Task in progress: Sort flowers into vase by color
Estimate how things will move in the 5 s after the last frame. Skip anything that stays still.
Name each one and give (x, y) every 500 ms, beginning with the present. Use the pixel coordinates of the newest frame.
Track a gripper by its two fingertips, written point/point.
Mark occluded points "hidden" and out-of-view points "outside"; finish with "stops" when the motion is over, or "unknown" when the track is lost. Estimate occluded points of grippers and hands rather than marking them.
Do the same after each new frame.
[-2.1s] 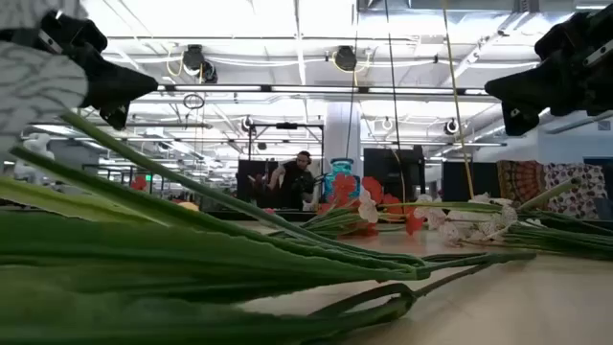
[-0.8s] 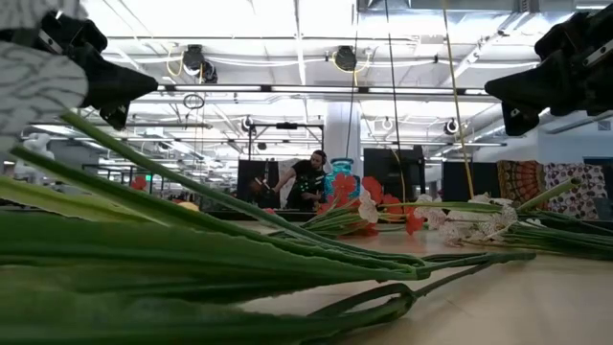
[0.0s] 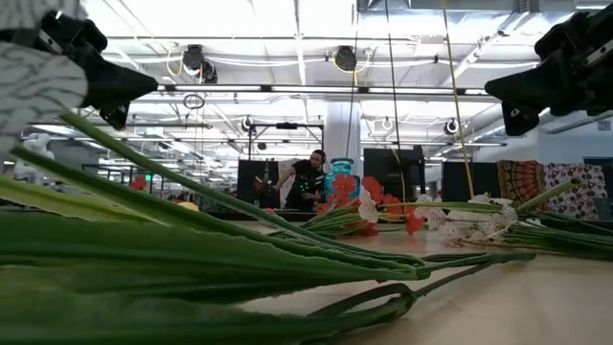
bunch of white flowers: (488, 214) (488, 214) (488, 214) (488, 214) (488, 214) (488, 214) (488, 214) (488, 214) (488, 214) (497, 209) (508, 199)
robot's right gripper: (485, 89)/(485, 89) (485, 89)/(485, 89) (485, 89)/(485, 89) (479, 92)/(479, 92) (465, 139)/(465, 139) (486, 152)/(486, 152) (506, 164)/(509, 163) (484, 203)/(500, 202) (490, 225)/(508, 226) (483, 223)/(485, 223) (416, 139)/(416, 139)

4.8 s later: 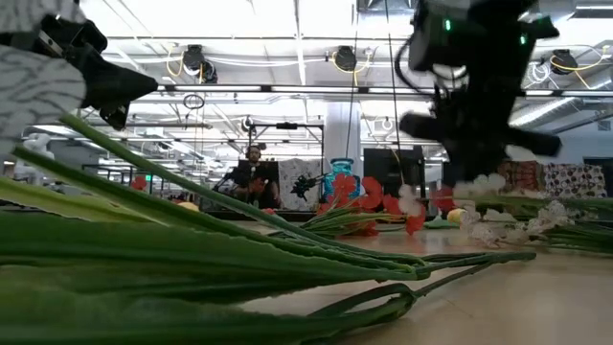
red tulip: (508, 205) (467, 103) (398, 98) (353, 88) (351, 77) (353, 83) (346, 105) (339, 127) (343, 138) stops
bunch of white flowers: (510, 203) (506, 194) stops
robot's right gripper: (452, 192)/(452, 192) (397, 81)/(397, 81) (349, 83)/(349, 83) (327, 62)/(327, 62) (351, 33)/(351, 33) (359, 28)/(359, 28) (353, 38)/(353, 38) (335, 83)/(335, 83) (331, 100)/(333, 103) (350, 77)/(354, 82) (389, 106)/(391, 109)

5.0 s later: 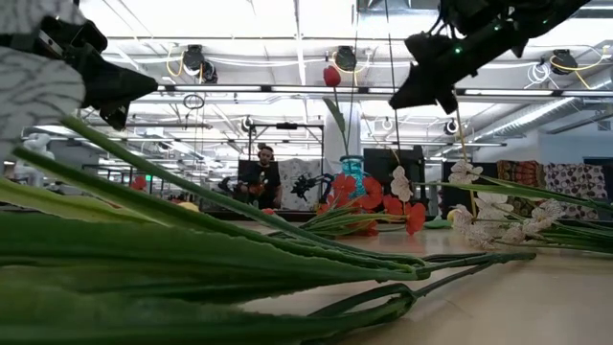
robot's left gripper: (155, 88)/(153, 85) (155, 88)/(153, 85) (155, 88)/(153, 85) (155, 88)/(153, 85) (155, 88)/(153, 85) (155, 88)/(153, 85) (155, 88)/(153, 85) (162, 86)/(161, 83) (176, 108)/(176, 108) (205, 112)/(205, 112) (173, 176)/(175, 175)
robot's right gripper: (389, 106)/(391, 109) (410, 131)/(410, 131) (411, 133)/(412, 133) (450, 152)/(450, 152) (462, 149)/(462, 149) (461, 143)/(461, 143) (476, 174)/(476, 174) (470, 187)/(470, 187) stops

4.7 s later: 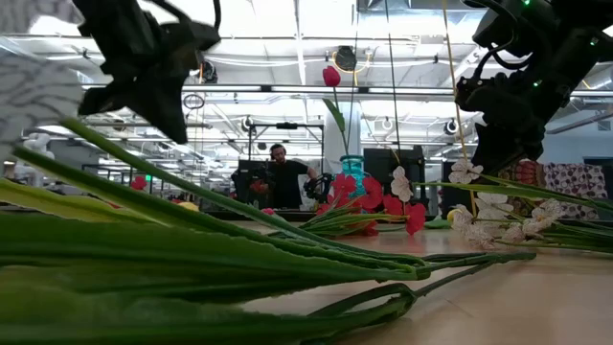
yellow tulip: (148, 211) (148, 211) (148, 211) (148, 211) (148, 211) (153, 209) (186, 142) (203, 77) hidden hidden hidden
robot's left gripper: (183, 146)/(183, 146) (173, 180)/(176, 179) (173, 190)/(176, 190) (164, 213)/(181, 214) (157, 224)/(177, 224) (169, 232)/(173, 232) (231, 145)/(232, 145) outside outside outside outside
robot's right gripper: (466, 185)/(466, 185) (466, 184)/(466, 185) (464, 183)/(464, 183) (463, 183)/(463, 183) (463, 183)/(463, 183) (463, 183)/(463, 183) (462, 182)/(462, 182) (461, 182)/(462, 182) (457, 178)/(457, 179) stops

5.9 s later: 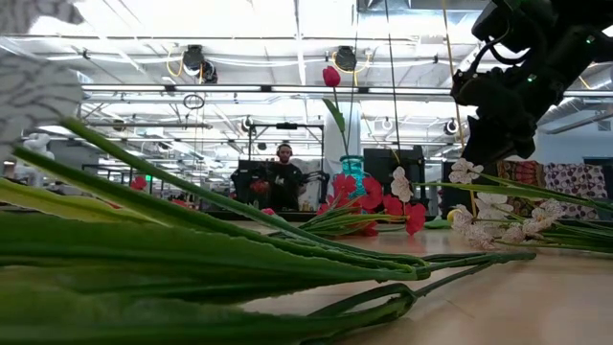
robot's left gripper: outside outside outside (105, 13)/outside (120, 105)/(127, 101) (120, 119)/(128, 120) (125, 128)/(134, 127) stops
robot's right gripper: (455, 177)/(455, 177) (453, 176)/(454, 176) (453, 176)/(454, 176) (453, 176)/(454, 176) (435, 162)/(436, 162) (419, 157)/(419, 157) (402, 142)/(402, 142) (376, 148)/(376, 148) (349, 153)/(349, 153) (335, 202)/(340, 204) (309, 204)/(337, 214)

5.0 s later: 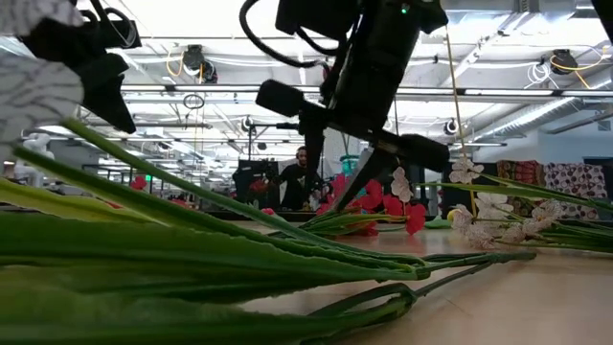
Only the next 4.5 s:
bunch of red flowers: (351, 213) (340, 215) (322, 187) (316, 130) (331, 71) (350, 64) (378, 74) (398, 75) (383, 40) (372, 31)
robot's left gripper: (129, 127)/(134, 130) (125, 135)/(129, 138) (117, 147)/(120, 151) (129, 145)/(129, 150) (145, 159)/(141, 165) (147, 159)/(138, 156) (141, 163)/(132, 160) (143, 161)/(133, 158) (144, 161)/(134, 158) (148, 160)/(139, 158)
robot's right gripper: (309, 204)/(337, 214) (322, 252)/(347, 258) (332, 228)/(334, 229) (325, 114)/(326, 114) (340, 67)/(341, 68) (348, 73)/(348, 73) (379, 61)/(379, 61) (408, 91)/(408, 91) (381, 32)/(381, 32) (358, 54)/(358, 54)

